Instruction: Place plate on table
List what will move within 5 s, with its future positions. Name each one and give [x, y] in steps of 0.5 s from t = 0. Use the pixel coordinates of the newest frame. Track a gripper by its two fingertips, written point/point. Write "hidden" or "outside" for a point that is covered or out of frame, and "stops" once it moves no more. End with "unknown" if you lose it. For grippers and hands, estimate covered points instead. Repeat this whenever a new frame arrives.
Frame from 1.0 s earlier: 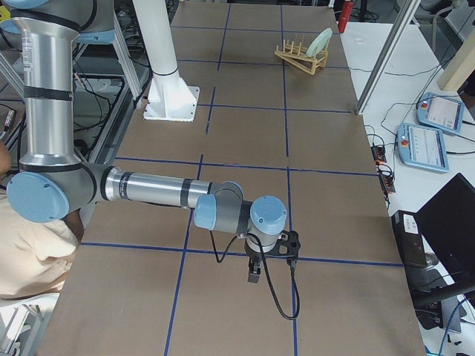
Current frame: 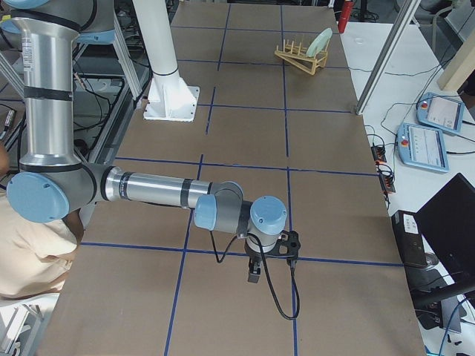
pale green plate: [319, 43] [319, 43] [319, 43] [319, 43] [319, 43] [319, 43] [321, 39] [320, 37] [317, 35] [312, 36] [282, 59]
right gripper: outside outside outside outside outside [321, 32]/[331, 27] [326, 27]/[331, 24] [328, 24]/[330, 23] [327, 23]/[329, 22] [324, 25]/[326, 24] [294, 58]/[296, 58]

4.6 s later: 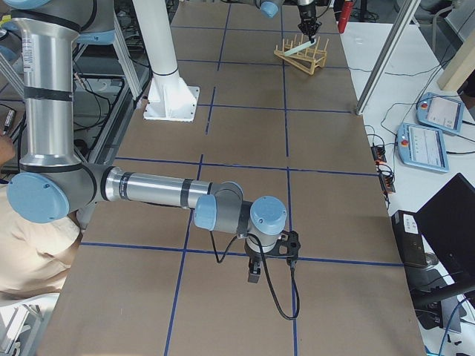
pale green plate: [299, 48] [277, 62] [255, 76] [250, 80] stops
right gripper: [311, 42]/[313, 42] [289, 63]/[291, 63] [267, 83]/[269, 84] [267, 80]/[269, 80] [271, 71]/[274, 72] [292, 27]/[295, 27] outside outside outside outside outside

